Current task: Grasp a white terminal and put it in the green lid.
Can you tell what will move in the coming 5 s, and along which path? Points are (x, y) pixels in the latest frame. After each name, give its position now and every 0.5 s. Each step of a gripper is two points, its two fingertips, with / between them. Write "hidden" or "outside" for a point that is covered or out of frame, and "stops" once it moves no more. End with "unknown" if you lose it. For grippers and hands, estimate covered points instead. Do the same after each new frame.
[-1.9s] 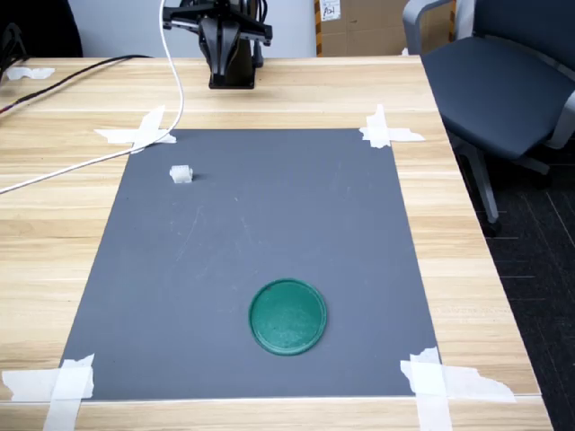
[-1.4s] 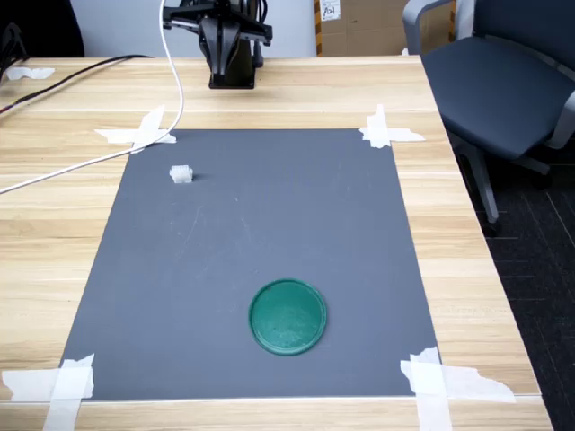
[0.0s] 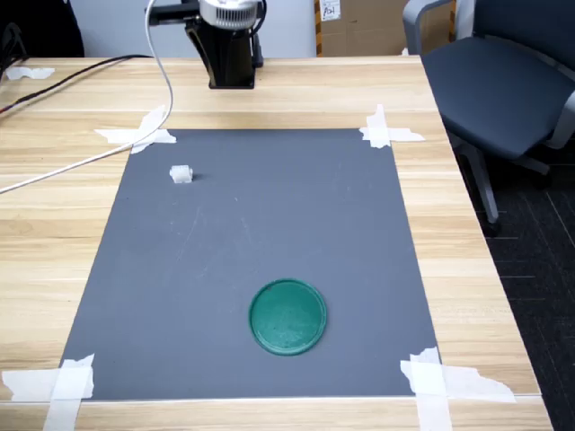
gripper: (219, 84)/(219, 84) (217, 81)/(195, 87) (209, 94)/(164, 101) (219, 95)/(176, 107) (195, 114)/(150, 125) (191, 141)/(148, 154) (192, 155)/(150, 170) (203, 156)/(165, 175) (199, 161)/(161, 179) (195, 170)/(165, 186) (189, 173)/(171, 183)

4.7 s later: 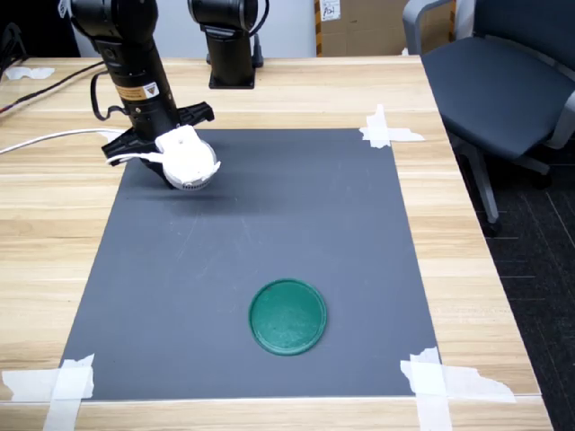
white terminal: hidden hidden (176, 158) (185, 154) (238, 188) (272, 264) (286, 295) (289, 300) stops
gripper: (191, 173)/(170, 184) (186, 170)/(167, 179) (187, 162)/(164, 171) (190, 154)/(164, 165) (256, 181)/(231, 194) (281, 265)/(258, 281) (284, 289)/(265, 306) (302, 283)/(272, 309) (300, 225)/(260, 246) (255, 106)/(254, 106) outside

